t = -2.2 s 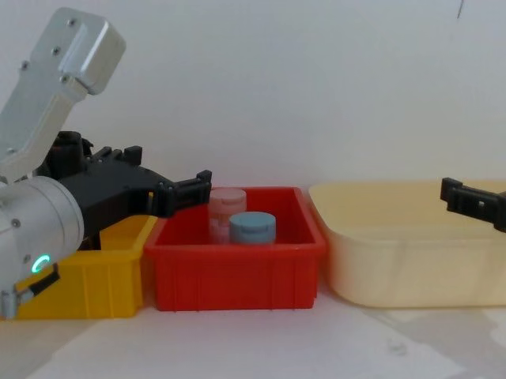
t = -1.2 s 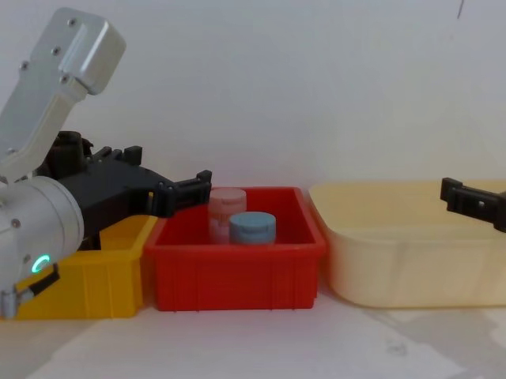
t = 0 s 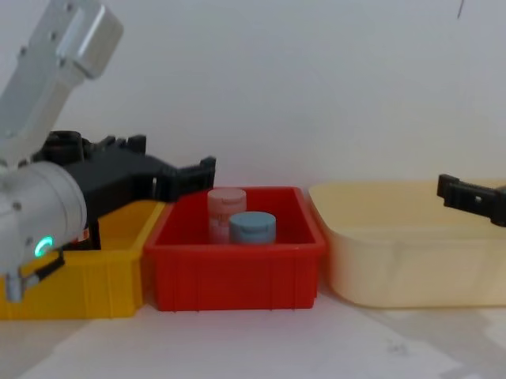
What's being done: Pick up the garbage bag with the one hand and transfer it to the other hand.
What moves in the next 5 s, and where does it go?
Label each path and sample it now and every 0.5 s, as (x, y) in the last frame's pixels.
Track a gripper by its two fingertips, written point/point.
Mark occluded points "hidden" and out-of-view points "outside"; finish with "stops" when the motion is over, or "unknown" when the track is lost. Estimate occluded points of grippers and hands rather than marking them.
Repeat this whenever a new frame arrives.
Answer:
left gripper: (210, 172)/(139, 148) (176, 111)/(99, 92) (52, 99)/(0, 92) (25, 125)/(0, 116) (51, 149)/(2, 139) (74, 164)/(16, 153) (104, 165)/(46, 156) (115, 164)/(58, 156) (117, 164)/(60, 156) stops
right gripper: (442, 187)/(504, 179) (388, 151)/(462, 144) (309, 134)/(380, 126) (265, 132)/(334, 120) (247, 139)/(315, 124) (238, 146)/(304, 131) (229, 154)/(293, 140) (216, 169)/(276, 155) (216, 189)/(273, 173) (219, 210)/(273, 192) (221, 231)/(273, 210)

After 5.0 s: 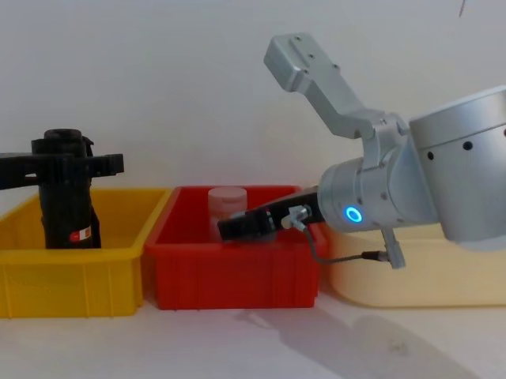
black garbage bag roll: (64, 216) (64, 216) (64, 216) (65, 217) (70, 218) (74, 219) (79, 188) (83, 149) (104, 99) (144, 36) (204, 21)
toothpick jar with blue lid: (253, 249) (253, 250) (255, 252) (255, 252) (255, 252) (255, 252) (259, 231) (264, 204) (294, 158) (352, 88) (433, 97)
left gripper: (119, 163)/(62, 156) (119, 163)/(62, 156) (119, 163)/(62, 156) (119, 163)/(63, 156) (114, 163)/(72, 157) (110, 163)/(80, 158) (104, 130)/(95, 127) (98, 88)/(113, 89) (95, 66)/(122, 68) outside outside
right gripper: (221, 231)/(273, 210) (223, 236)/(268, 217) (229, 236)/(255, 224) (229, 237)/(255, 224) (229, 237)/(255, 225) (229, 238)/(255, 225) (233, 210)/(260, 198) (239, 176)/(266, 165) (272, 123)/(299, 114) (334, 51)/(363, 43) (414, 63)/(439, 54)

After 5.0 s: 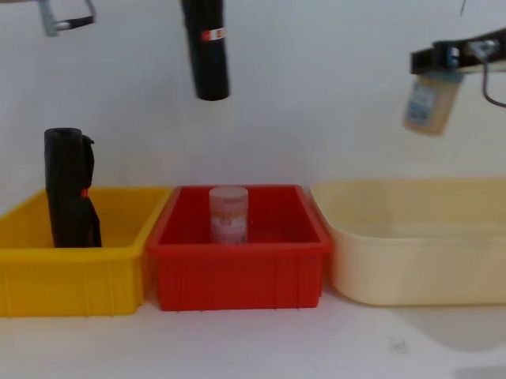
black garbage bag roll: (204, 21) (230, 16) (252, 11) stops
toothpick jar with blue lid: (433, 97) (474, 158) (504, 207) stops
right gripper: (414, 63)/(439, 54) outside outside outside (484, 115)/(504, 113) (451, 87)/(502, 86) (429, 69)/(496, 67) outside outside outside (208, 0)/(267, 0)

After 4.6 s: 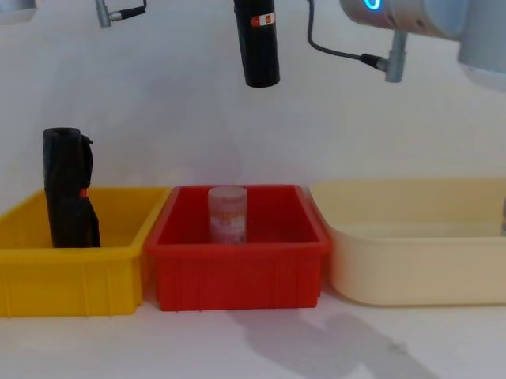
right gripper: outside (208, 0)/(267, 0) (206, 19)/(263, 19) (213, 24)/(268, 23) (216, 27)/(269, 24) (229, 28)/(259, 25) stops

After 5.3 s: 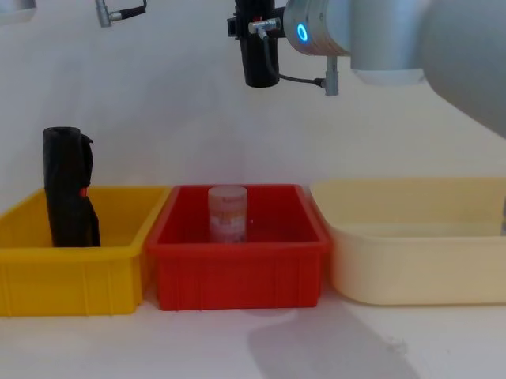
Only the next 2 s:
black garbage bag roll: (255, 9) (294, 4) (340, 53) (382, 139) (425, 225)
right gripper: (231, 28)/(259, 25) (269, 21)/(297, 19) (315, 14)/(350, 13) (356, 10)/(402, 9) (397, 5)/(455, 5)

